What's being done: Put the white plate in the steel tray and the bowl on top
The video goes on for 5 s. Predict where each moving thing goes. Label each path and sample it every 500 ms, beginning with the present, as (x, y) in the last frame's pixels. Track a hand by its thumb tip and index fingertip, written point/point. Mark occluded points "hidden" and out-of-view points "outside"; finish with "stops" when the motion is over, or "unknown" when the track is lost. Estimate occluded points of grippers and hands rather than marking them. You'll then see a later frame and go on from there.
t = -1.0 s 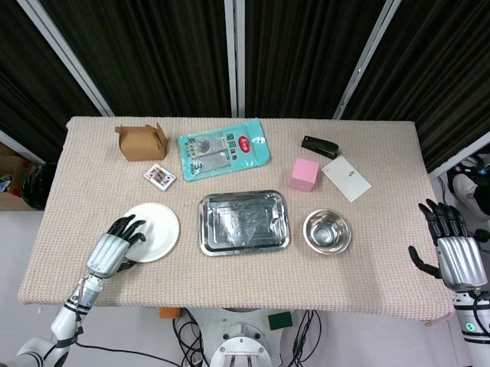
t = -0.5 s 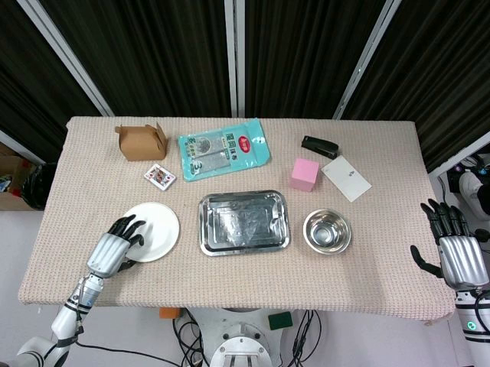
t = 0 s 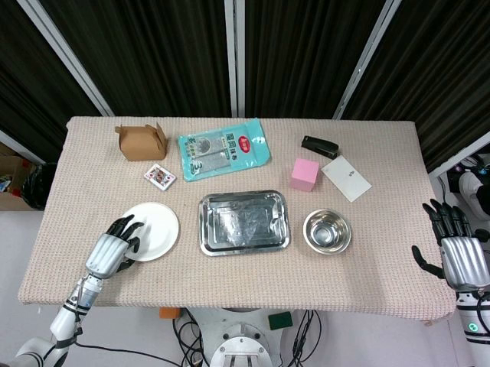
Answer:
white plate: (149, 232) (148, 229) (149, 222) (204, 213) (236, 218) (243, 219) (242, 221) (240, 224) stops
left robot hand: (136, 258)/(135, 252) (136, 257)/(131, 255) (136, 251)/(130, 248) (184, 238)/(188, 229) (216, 238)/(223, 229) (224, 236)/(233, 228) (223, 237)/(232, 230) (221, 239)/(233, 229) (217, 245)/(246, 219) (208, 235)/(237, 207) (148, 221)/(163, 179)
right robot hand: (414, 246)/(423, 204) (413, 246)/(422, 204) (413, 246)/(422, 204) (414, 245)/(423, 203) (419, 245)/(430, 203) (422, 245)/(433, 203) (423, 245)/(433, 203) (421, 245)/(432, 203) (422, 245)/(432, 203) (420, 245)/(430, 203) (394, 250)/(394, 209)

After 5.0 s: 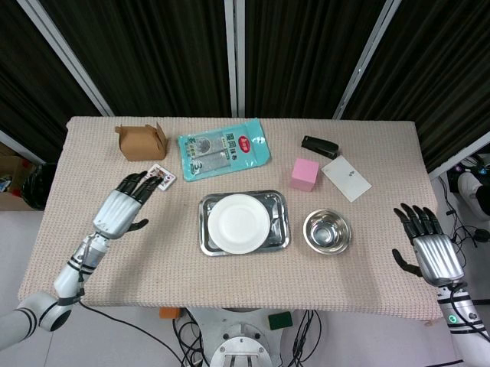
steel bowl: (327, 232) (327, 232) (326, 231) (325, 229) (319, 222) (276, 219) (247, 218) (240, 220) (238, 220) stops
left robot hand: (148, 221)/(163, 179) (84, 232)/(73, 184) (76, 236)/(61, 189) (76, 240)/(61, 194) (71, 241)/(53, 195) (59, 240)/(36, 194) (54, 240)/(26, 196) (53, 241)/(24, 196) (56, 242)/(29, 197) (56, 241)/(30, 197) (57, 243)/(35, 197)
right robot hand: (394, 250)/(394, 209) (347, 256)/(332, 222) (332, 253)/(325, 233) (328, 249)/(323, 236) (322, 243)/(318, 231) (280, 241)/(276, 229) (251, 238)/(247, 226) (244, 238)/(238, 227) (243, 238)/(237, 227) (249, 236)/(239, 221) (277, 234)/(257, 206)

